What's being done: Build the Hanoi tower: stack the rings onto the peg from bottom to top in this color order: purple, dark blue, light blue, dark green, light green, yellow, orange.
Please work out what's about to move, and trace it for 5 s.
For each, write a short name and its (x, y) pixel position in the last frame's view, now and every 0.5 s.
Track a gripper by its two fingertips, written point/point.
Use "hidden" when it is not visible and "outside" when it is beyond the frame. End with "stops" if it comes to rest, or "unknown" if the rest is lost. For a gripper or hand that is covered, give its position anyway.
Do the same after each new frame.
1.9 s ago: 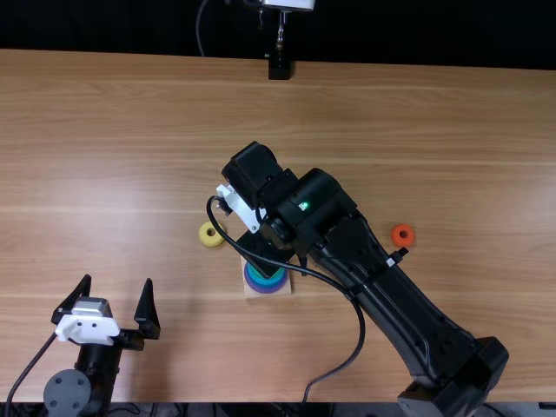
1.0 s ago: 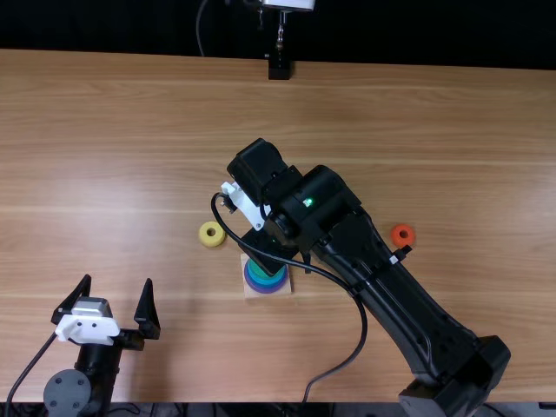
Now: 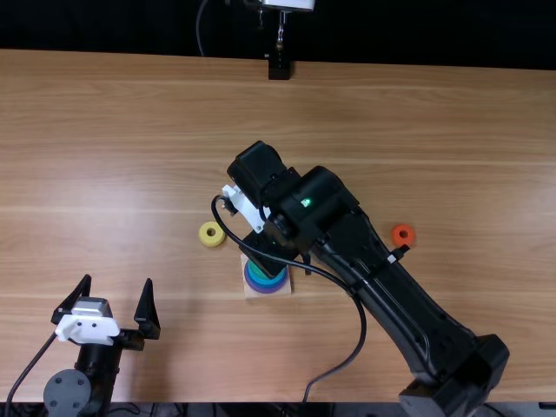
robot's left gripper: (92, 275)/(150, 279) (92, 275)/(150, 279) (92, 275)/(150, 279) (92, 275)/(150, 279) (92, 275)/(150, 279) (92, 275)/(150, 279) (92, 275)/(150, 279) (92, 275)/(150, 279) (92, 275)/(150, 279) (93, 275)/(150, 279) (80, 270)/(141, 274)
robot's right gripper: (257, 258)/(281, 234) (254, 260)/(284, 229) (223, 229)/(262, 191) (297, 125)/(352, 101) (415, 204)/(482, 199) (414, 273)/(479, 272) (402, 283)/(462, 282) stops

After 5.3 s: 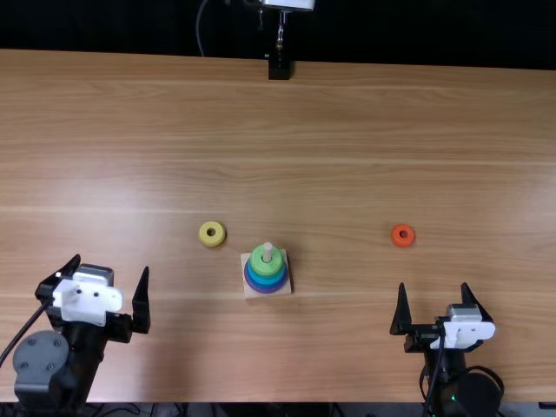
robot's left gripper: (84, 256)/(148, 268) (98, 221)/(161, 241) (113, 209)/(170, 228) (168, 200)/(217, 221) (180, 203)/(228, 221) (185, 212)/(230, 231) (188, 216)/(233, 235) (186, 224)/(231, 243) (194, 228)/(223, 240) (191, 232)/(216, 243) (189, 230)/(217, 240)

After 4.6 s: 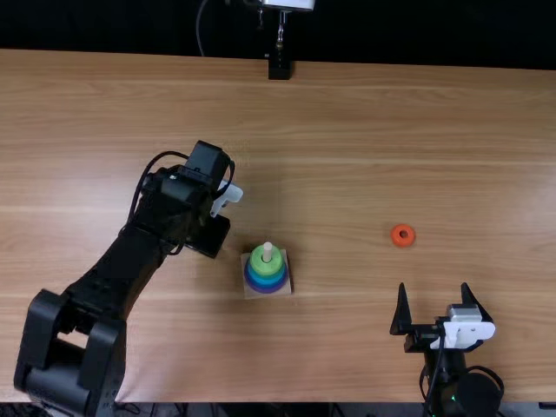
robot's left gripper: (188, 233)/(213, 244) (189, 233)/(218, 244) (210, 236)/(240, 249) (236, 231)/(267, 245) (245, 234)/(275, 248) (250, 237)/(280, 251) (253, 240)/(282, 254) (253, 242)/(282, 256) (244, 238)/(286, 258) (226, 181)/(281, 198) (93, 183)/(158, 184)

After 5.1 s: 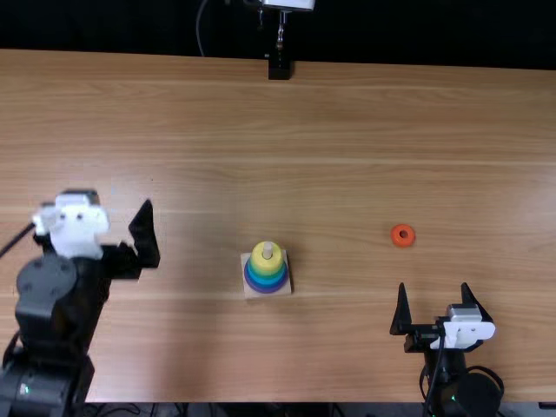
robot's left gripper: (87, 203)/(151, 202) (94, 276)/(150, 276) (96, 276)/(152, 280) stops
robot's right gripper: (402, 283)/(462, 282) (402, 283)/(462, 282) (402, 283)/(462, 282) (402, 283)/(462, 282) (402, 283)/(462, 282) (402, 283)/(462, 282) (402, 283)/(462, 282) (423, 246)/(491, 244) (415, 206)/(480, 202) (393, 212)/(448, 207) (391, 220)/(441, 217)

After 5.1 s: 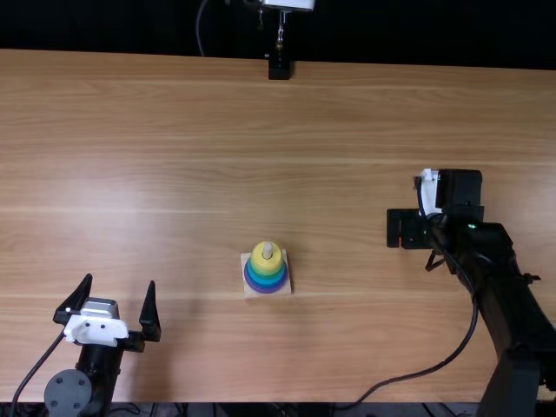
robot's right gripper: (390, 220)/(440, 218) (385, 223)/(433, 221) (382, 228)/(429, 226) (389, 228)/(420, 226) (394, 229)/(417, 228) (375, 227)/(398, 223) (331, 224)/(355, 213) (282, 232)/(304, 215) (260, 248)/(281, 229) (255, 246)/(277, 227) (248, 247)/(269, 228)

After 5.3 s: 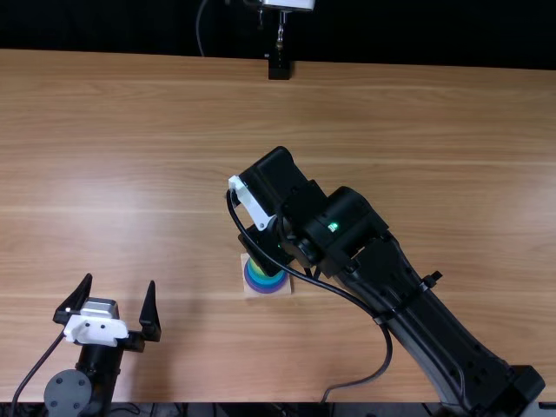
robot's right gripper: (248, 247)/(269, 228) (246, 248)/(268, 229) (250, 247)/(272, 229) (257, 251)/(279, 234) (254, 245)/(275, 228) (246, 237)/(267, 220) (246, 238)/(268, 221) (253, 248)/(274, 231) (247, 251)/(279, 225) (249, 159)/(295, 133) (397, 168)/(467, 164)

